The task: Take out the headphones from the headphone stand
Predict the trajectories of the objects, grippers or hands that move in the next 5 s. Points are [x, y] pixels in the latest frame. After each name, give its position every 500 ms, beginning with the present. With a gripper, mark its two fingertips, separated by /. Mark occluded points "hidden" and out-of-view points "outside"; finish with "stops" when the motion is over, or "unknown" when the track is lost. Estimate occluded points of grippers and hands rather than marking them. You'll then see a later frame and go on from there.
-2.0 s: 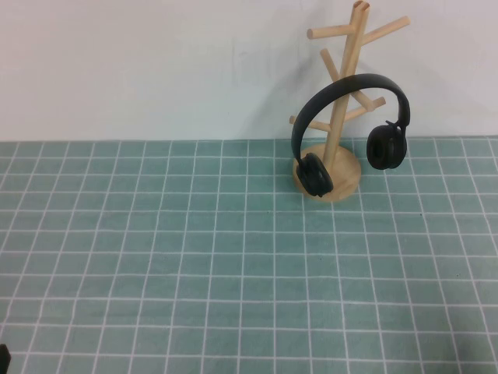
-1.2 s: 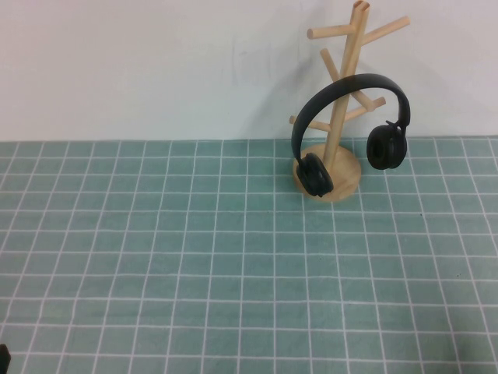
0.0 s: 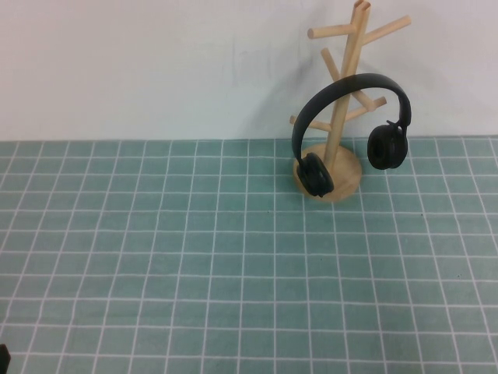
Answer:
black headphones: [351, 134] [351, 134] [351, 134] [351, 134] [351, 134] [351, 134] [353, 131] [371, 114] [381, 136] [355, 231] [361, 289]
wooden headphone stand: [344, 105] [344, 105] [344, 105] [344, 105] [344, 105] [344, 105] [345, 104] [352, 100] [359, 97] stops
robot's right gripper: outside outside outside [445, 121]/[475, 91] [405, 128]/[427, 100] [382, 102]/[405, 76] [388, 91]/[392, 86] [412, 72]/[416, 68] [449, 57]/[455, 52] [355, 178]/[359, 173] [457, 210]/[461, 206]

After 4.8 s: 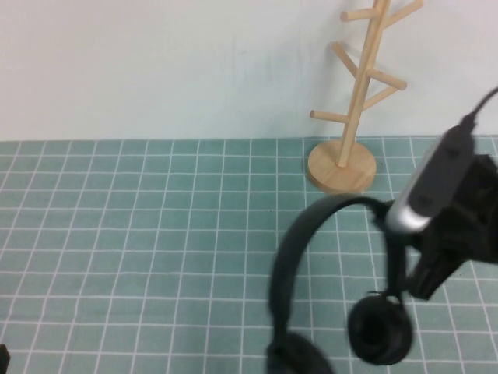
black headphones: [340, 288] [393, 290] [435, 292] stops
robot's right gripper: [377, 219]/[381, 213] outside outside [495, 260]/outside outside outside outside outside outside outside outside

